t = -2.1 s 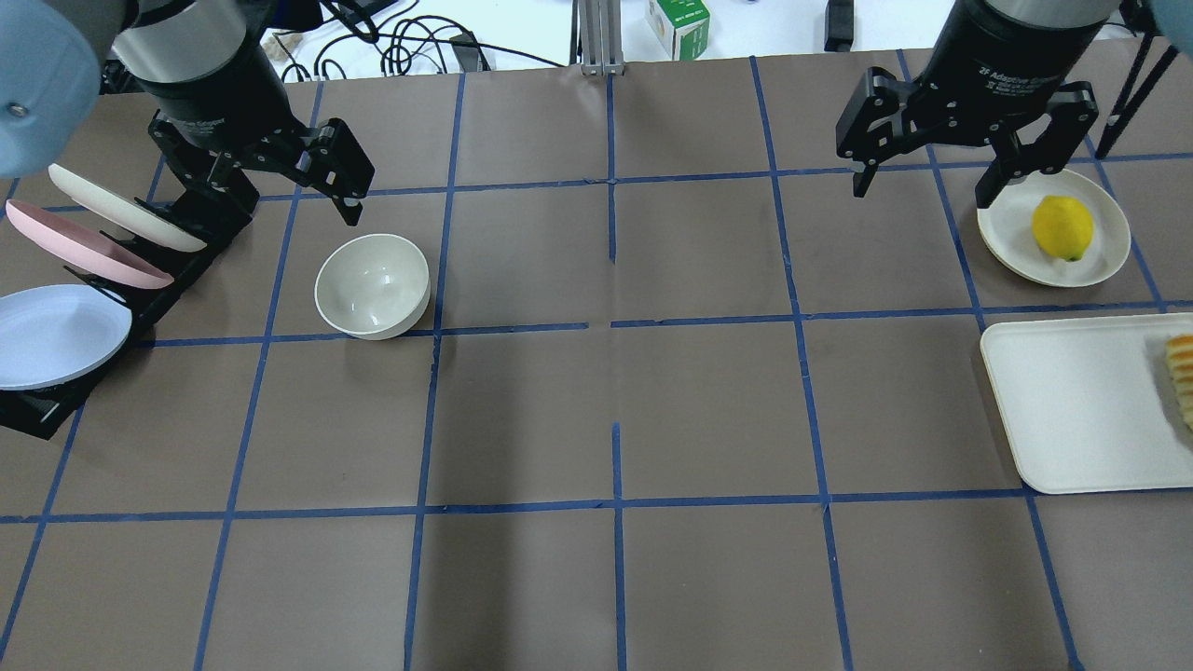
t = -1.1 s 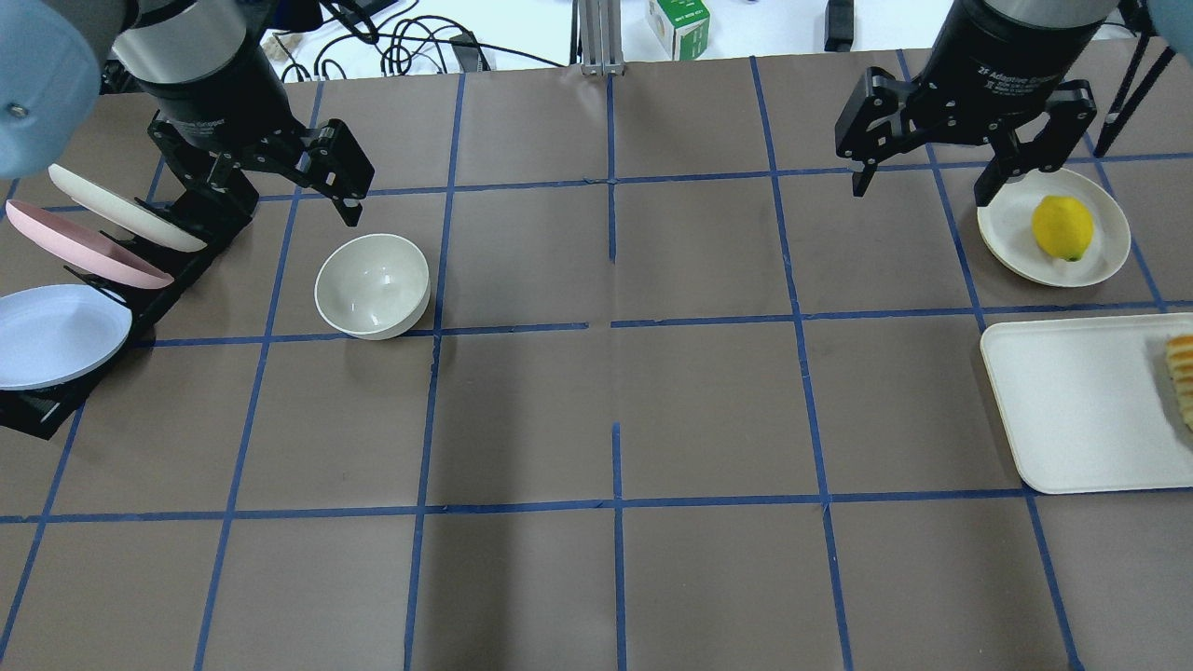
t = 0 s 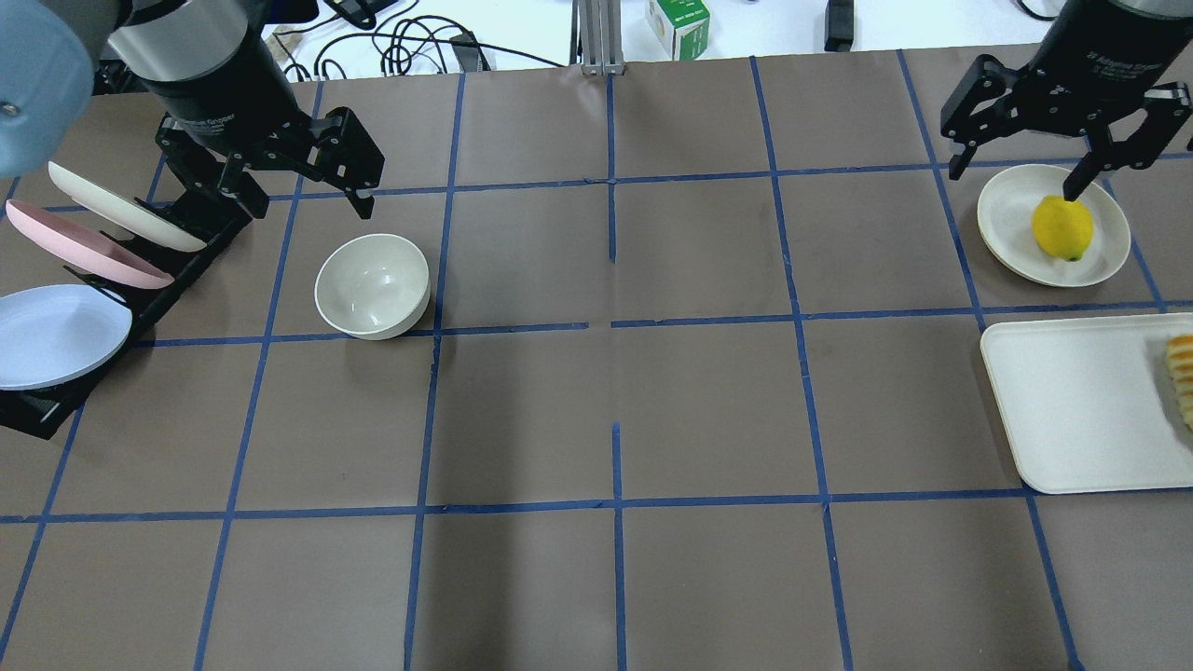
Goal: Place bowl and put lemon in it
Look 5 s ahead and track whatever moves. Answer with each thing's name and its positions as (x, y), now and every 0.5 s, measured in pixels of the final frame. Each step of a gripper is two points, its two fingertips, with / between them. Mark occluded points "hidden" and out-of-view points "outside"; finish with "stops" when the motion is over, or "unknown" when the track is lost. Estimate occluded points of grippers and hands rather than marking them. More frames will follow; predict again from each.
white bowl: (373, 285) (373, 285) (373, 285) (373, 285) (373, 285) (374, 283) (376, 281) (378, 278) (464, 260) (573, 273) (611, 289)
yellow lemon: (1062, 227) (1062, 227) (1062, 227) (1062, 227) (1062, 227) (1062, 227) (1062, 227) (1062, 227) (1060, 196) (1029, 177) (974, 170)
robot's left gripper: (270, 212)/(366, 212) (266, 212)/(361, 211) (287, 226)/(370, 225) (289, 266)/(356, 261) (304, 289)/(363, 284) (334, 296)/(340, 295) (335, 295)/(335, 295) (333, 291)/(333, 291) (406, 270)/(406, 270) (532, 285)/(532, 285) (561, 306)/(561, 306)
robot's right gripper: (973, 179)/(1076, 196) (1058, 183)/(1152, 199) (1120, 192)/outside (1120, 199)/outside (1071, 204)/(1137, 213) (1052, 212)/(1115, 219) (1039, 220)/(1101, 229) (1042, 222)/(1087, 228) (1040, 193)/(1088, 194) (1006, 171)/(1057, 170) (958, 164)/(1011, 165)

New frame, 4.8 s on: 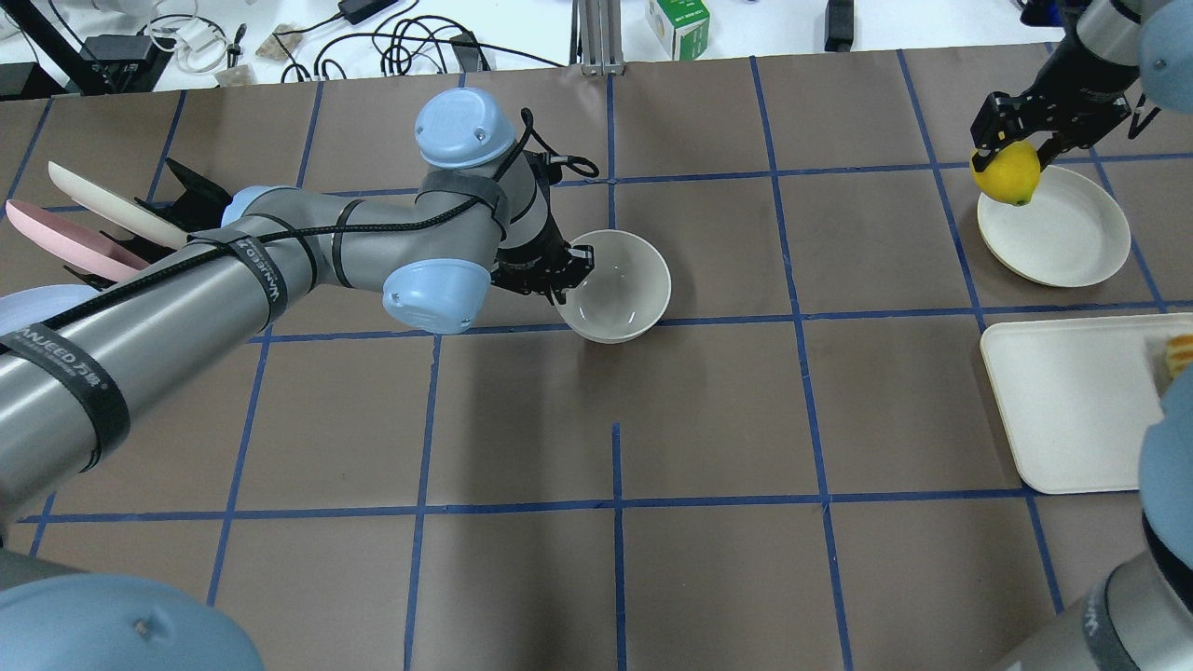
yellow lemon: (1007, 172) (929, 167) (840, 174) (749, 201) (690, 226) (648, 248) (615, 271) (610, 292) (614, 302) stops
robot's left gripper: (558, 296)/(558, 296) (562, 314)/(562, 314) (530, 305)/(570, 299) (465, 266)/(548, 258) (409, 264)/(504, 257) (295, 227)/(391, 216) (267, 222)/(363, 210) stops
robot's right gripper: (981, 169)/(1033, 169) (912, 158)/(967, 160) (805, 172)/(860, 175) (709, 201)/(765, 206) (658, 225)/(712, 230) (606, 254)/(657, 258) (587, 273)/(637, 277) (587, 290)/(635, 293) (589, 302)/(636, 306) (589, 303)/(639, 307) (586, 283)/(654, 289)

